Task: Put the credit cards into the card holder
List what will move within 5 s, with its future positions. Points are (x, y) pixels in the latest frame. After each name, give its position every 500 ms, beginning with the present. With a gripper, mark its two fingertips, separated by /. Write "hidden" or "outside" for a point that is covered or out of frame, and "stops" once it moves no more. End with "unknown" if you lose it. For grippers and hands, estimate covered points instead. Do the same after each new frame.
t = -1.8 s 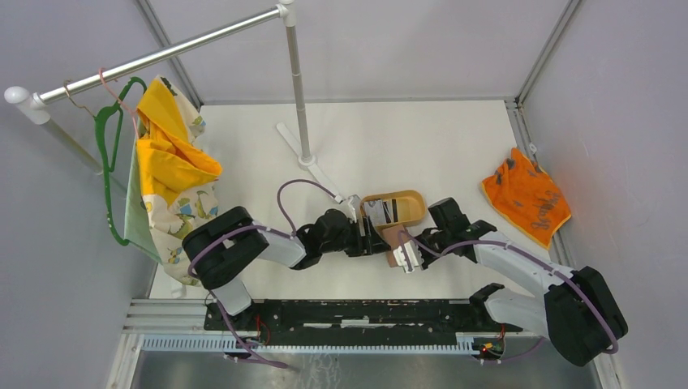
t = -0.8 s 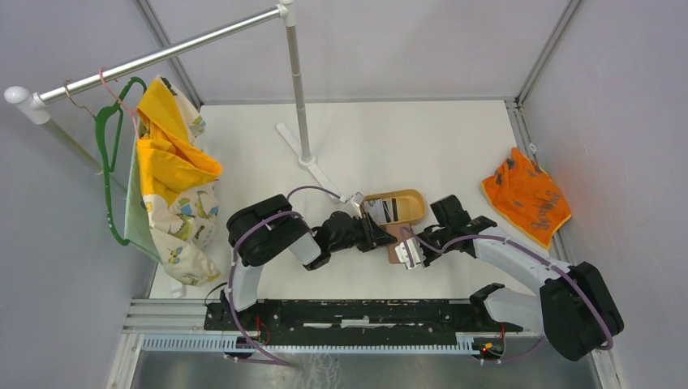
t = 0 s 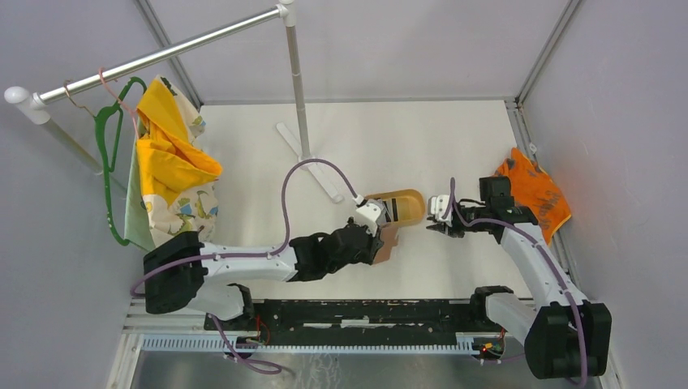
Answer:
brown leather card holder: (382, 244) (376, 252) hidden hidden hidden (381, 264) stops
robot's left gripper: (378, 238)/(381, 240) (376, 250)/(379, 253) (381, 260)/(393, 278) (371, 253)/(374, 255) (358, 241)/(364, 244) (369, 242)/(374, 244) (368, 237)/(373, 238) (377, 238)/(378, 238) (374, 240)/(374, 240) (367, 244)/(368, 245) (366, 242)/(370, 243)
robot's right gripper: (426, 226)/(427, 219) (434, 215)/(436, 209) (433, 219)/(434, 211) (411, 256)/(403, 229) (385, 246)/(384, 242) (391, 263)/(390, 261) stops

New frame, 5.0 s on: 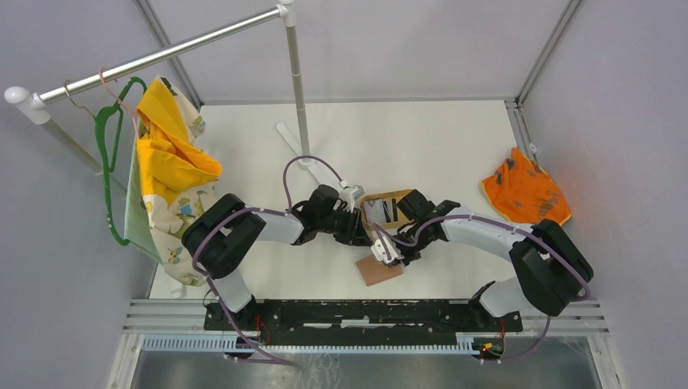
robot's left gripper: (366, 241)/(371, 243) (369, 240)/(370, 241) (370, 240)/(371, 241) (370, 239)/(371, 239) (371, 240)/(371, 240) (375, 250)/(375, 250) (371, 253)/(371, 253) stops

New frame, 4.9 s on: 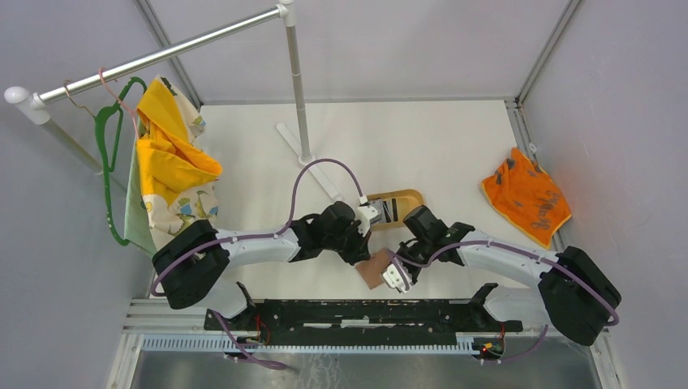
robot's right gripper: (385, 272)/(384, 271) (384, 269)/(383, 268) (384, 269)/(383, 268) (384, 268)/(383, 266) (382, 266)/(382, 265) (386, 280)/(377, 270) (380, 282)/(374, 276) (373, 272)/(368, 265) (383, 264)/(378, 255) (380, 268)/(375, 260) (379, 267)/(375, 259)

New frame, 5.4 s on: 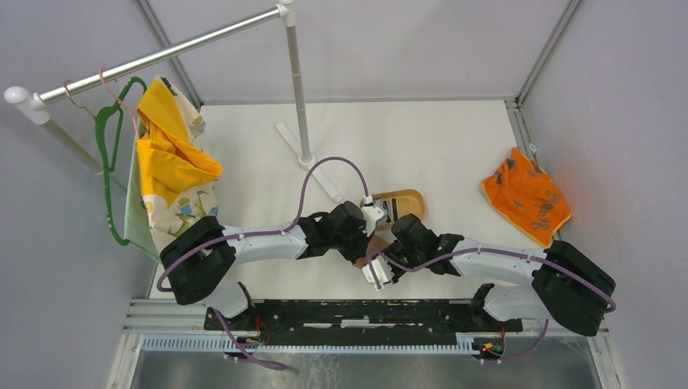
robot's left gripper: (366, 254)/(366, 254) (367, 255)/(367, 255) (368, 256)/(368, 256) (369, 258)/(369, 258) (369, 258)/(369, 259) (364, 253)/(370, 257) (360, 244)/(366, 248) (347, 237)/(355, 241) (340, 246)/(352, 249) (377, 237)/(377, 237) (371, 221)/(381, 227)
robot's right gripper: (378, 267)/(375, 260) (378, 266)/(375, 259) (378, 266)/(375, 259) (379, 266)/(376, 259) (380, 268)/(376, 258) (382, 263)/(376, 249) (385, 264)/(378, 249) (386, 262)/(381, 250) (390, 262)/(386, 251) (395, 256)/(390, 244) (401, 241)/(400, 228)

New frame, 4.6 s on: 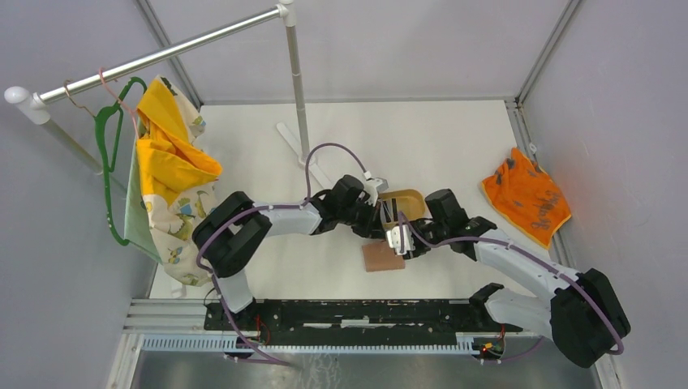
robot's left gripper: (386, 237)/(386, 237) (364, 208)/(375, 214) (367, 240)/(370, 242) (372, 240)/(374, 242) (369, 238)/(371, 240) (369, 241)/(371, 242) (373, 252)/(373, 253) (374, 252)/(375, 252) stops
robot's right gripper: (397, 249)/(394, 236) (400, 241)/(398, 229) (395, 237)/(395, 231) (393, 232)/(395, 223) (387, 231)/(387, 217) (387, 236)/(387, 228) (387, 236)/(387, 231) stops

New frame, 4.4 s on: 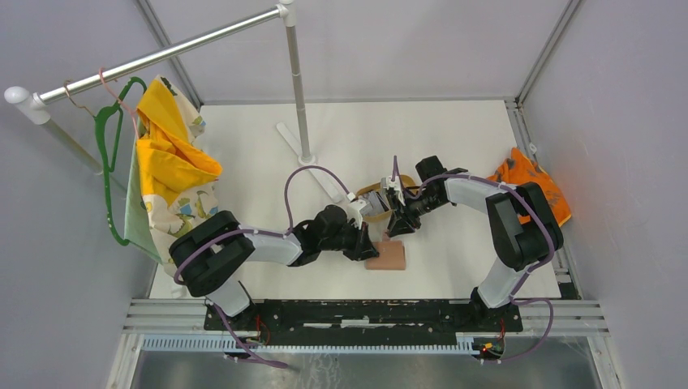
robot's right gripper: (389, 234)/(388, 229) (387, 231)/(387, 228) (388, 230)/(388, 230) (389, 241)/(389, 241) (388, 246)/(388, 246) (386, 247)/(386, 247) (385, 248)/(385, 248) stops

